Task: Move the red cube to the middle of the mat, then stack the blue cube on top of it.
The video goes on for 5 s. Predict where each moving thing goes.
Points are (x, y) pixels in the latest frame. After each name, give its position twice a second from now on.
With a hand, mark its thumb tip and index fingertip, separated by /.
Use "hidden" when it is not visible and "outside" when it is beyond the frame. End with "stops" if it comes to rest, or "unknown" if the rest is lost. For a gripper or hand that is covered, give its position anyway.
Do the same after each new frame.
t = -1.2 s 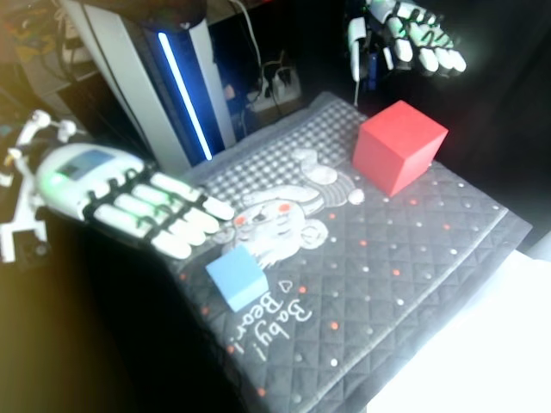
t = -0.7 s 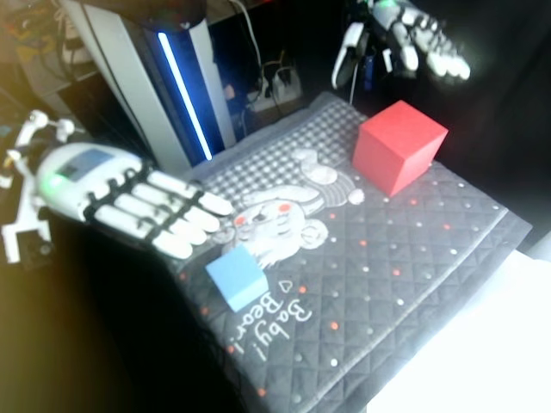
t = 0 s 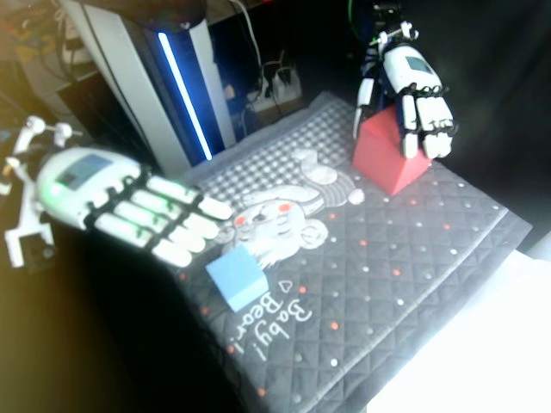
red cube: (399, 146) (387, 132) (366, 152) (345, 171) (337, 179) stops
light blue cube: (237, 278) (237, 278) (237, 278) (237, 278) (237, 278) (254, 244) (281, 194) (298, 174) (315, 154) (330, 148) (335, 150)
left robot hand: (195, 193)/(229, 213) (196, 194)/(231, 216) (199, 216)/(241, 238) (202, 237)/(252, 260) (212, 254)/(261, 277) (239, 225)/(291, 225) (270, 175)/(330, 143) (287, 157)/(346, 121) (303, 138)/(362, 98) (315, 133)/(377, 106) (306, 123)/(371, 98)
right robot hand: (356, 138)/(410, 156) (341, 108)/(383, 119) (330, 108)/(389, 118) (319, 107)/(395, 117) (322, 101)/(412, 103) (333, 98)/(428, 89) (343, 99)/(439, 83) (351, 102)/(445, 83) (359, 104)/(452, 84) (366, 107)/(458, 86) (370, 107)/(461, 88)

